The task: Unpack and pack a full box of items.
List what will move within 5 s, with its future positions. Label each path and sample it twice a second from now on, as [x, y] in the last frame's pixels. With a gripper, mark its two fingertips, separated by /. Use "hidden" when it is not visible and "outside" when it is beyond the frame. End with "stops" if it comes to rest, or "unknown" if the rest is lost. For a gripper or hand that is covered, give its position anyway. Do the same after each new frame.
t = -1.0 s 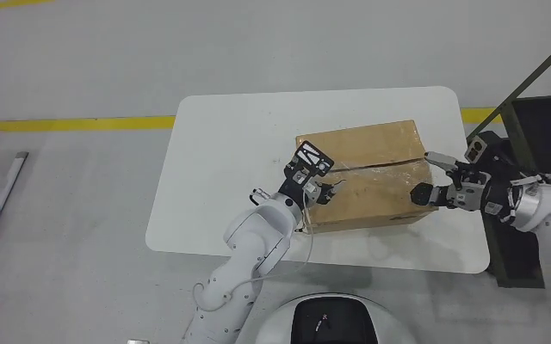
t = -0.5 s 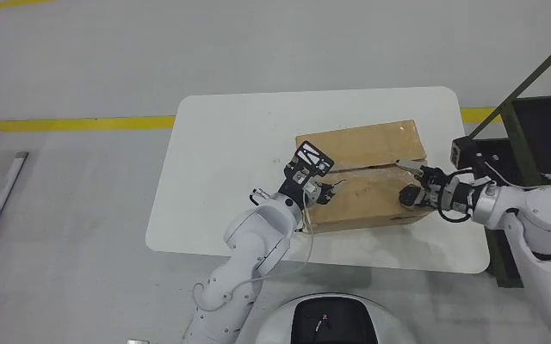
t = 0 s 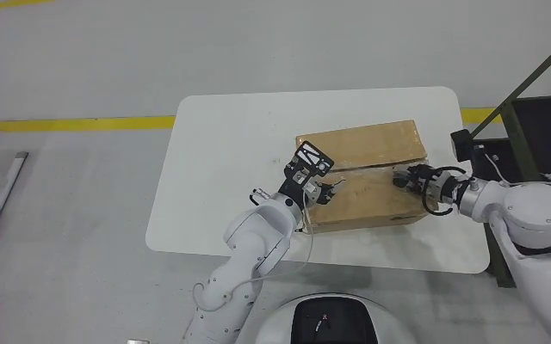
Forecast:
robot's left gripper: [299, 147]/[346, 185] [299, 147]/[346, 185] [299, 148]/[346, 186] [304, 147]/[346, 181] [349, 160]/[350, 160] [343, 161]/[343, 161] [340, 159]/[349, 167] [313, 139]/[360, 178] [227, 153]/[282, 173] [216, 161]/[270, 179] [215, 161]/[270, 179]
robot's right gripper: [391, 167]/[395, 176] [393, 159]/[394, 159] [397, 155]/[397, 155] [397, 157]/[397, 157] [397, 158]/[397, 158] [394, 158]/[401, 159] [421, 152]/[440, 158] [461, 141]/[472, 149] [404, 138]/[404, 138] [346, 158]/[346, 158] [325, 174]/[325, 174]

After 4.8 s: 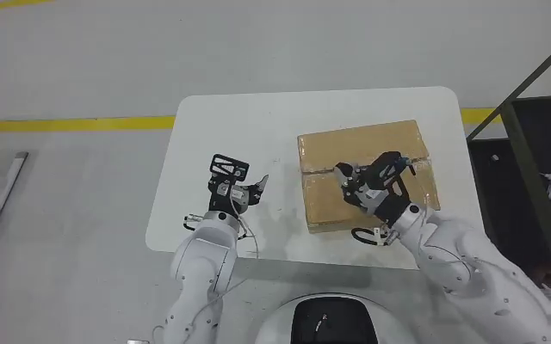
robot's right gripper: [334, 167]/[334, 167] [333, 172]/[333, 172] [374, 168]/[375, 168] [416, 162]/[416, 162] [410, 145]/[410, 145] [317, 170]/[318, 169] [345, 165]/[345, 164] [386, 156]/[387, 156] [430, 153]/[430, 153] [490, 147]/[490, 147] [431, 184]/[431, 184]

